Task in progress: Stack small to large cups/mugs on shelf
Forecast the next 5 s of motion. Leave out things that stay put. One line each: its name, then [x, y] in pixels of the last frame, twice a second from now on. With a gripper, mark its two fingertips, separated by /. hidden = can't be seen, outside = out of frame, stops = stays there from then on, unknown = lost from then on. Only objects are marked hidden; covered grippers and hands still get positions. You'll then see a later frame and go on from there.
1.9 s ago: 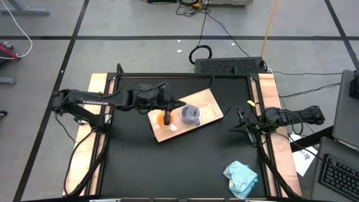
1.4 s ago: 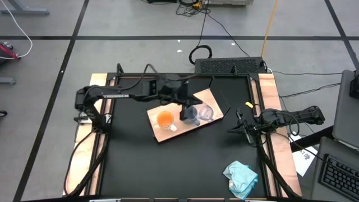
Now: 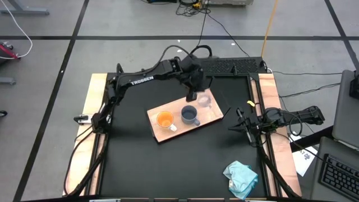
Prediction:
clear plastic cup: [204, 102] [203, 107] [206, 109] [208, 130] [201, 145] [199, 149] [197, 150] stops
left gripper: [202, 93]/[204, 91] [202, 99]/[204, 98] [206, 100]/[208, 99] [208, 120]/[210, 118] [202, 138]/[204, 137] [199, 142]/[201, 141] [197, 143]/[199, 143] [198, 143]/[200, 143] [197, 146]/[200, 145] [195, 148]/[201, 146] [193, 149]/[203, 145]

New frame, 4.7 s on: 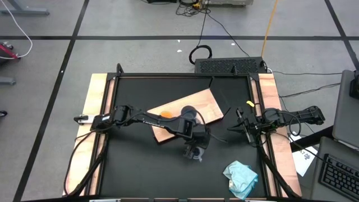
left gripper: [194, 149]/[203, 145] [193, 149]/[203, 145] [192, 149]/[204, 145] [191, 144]/[203, 139] [186, 138]/[197, 133] [177, 125]/[187, 118] [165, 99]/[171, 94] [148, 78]/[151, 75] [125, 76]/[126, 74] [120, 84]/[121, 82] [132, 96]/[132, 94]

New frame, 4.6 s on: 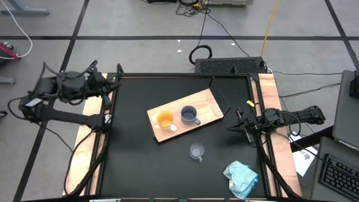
left gripper: [120, 86]/[121, 84] [135, 99]/[135, 97] [136, 111]/[135, 109] [139, 114]/[139, 112] [139, 115]/[139, 113] [140, 116]/[140, 114] stops
right gripper: [227, 129]/[227, 130] [227, 129]/[227, 130] [227, 129]/[227, 130] [225, 130]/[225, 132] [219, 133]/[220, 135] [213, 135]/[214, 137] [206, 138]/[208, 140] [202, 140]/[206, 144] [198, 143]/[205, 149] [196, 145]/[204, 151] [197, 147]/[204, 151]

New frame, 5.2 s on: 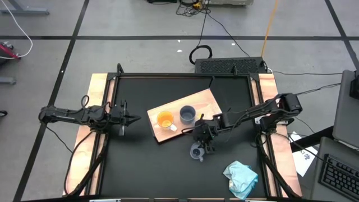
clear plastic cup: [197, 151] [198, 151] [200, 151] [200, 144] [204, 135] [209, 126] [211, 121] [210, 118] [210, 115] stops
right gripper: [197, 148]/[204, 151] [198, 148]/[204, 150] [201, 148]/[204, 149] [201, 141]/[204, 142] [206, 130]/[208, 131] [210, 121]/[213, 122] [212, 117]/[214, 118] [212, 113]/[214, 114] [213, 110]/[215, 111] stops

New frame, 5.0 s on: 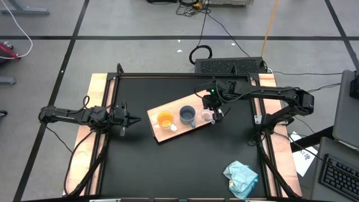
left gripper: [142, 120]/[142, 118] [142, 120]/[142, 118] [142, 120]/[142, 118] [142, 120]/[142, 118] [142, 120]/[142, 118] [142, 120]/[142, 118] [141, 120]/[141, 118] [139, 117]/[139, 115] [133, 114]/[133, 113] [136, 117]/[136, 115] [141, 120]/[141, 118]
right gripper: [210, 110]/[212, 111] [209, 109]/[212, 110] [208, 107]/[212, 109] [205, 105]/[213, 109] [202, 105]/[214, 109] [202, 104]/[215, 109] [208, 98]/[218, 102] [223, 96]/[225, 99] [233, 104]/[233, 105] [233, 110]/[233, 112] [230, 117]/[230, 119]

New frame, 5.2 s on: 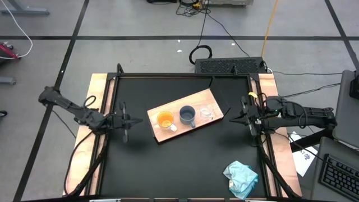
left gripper: [143, 121]/[143, 120] [141, 121]/[141, 119] [138, 120]/[138, 118] [137, 121]/[137, 119] [138, 125]/[138, 124] stops
right gripper: [229, 120]/[229, 121] [228, 120]/[228, 121] [228, 120]/[228, 121] [227, 120]/[227, 122] [227, 122]/[227, 123] [226, 123]/[226, 124] [225, 124]/[225, 125] stops

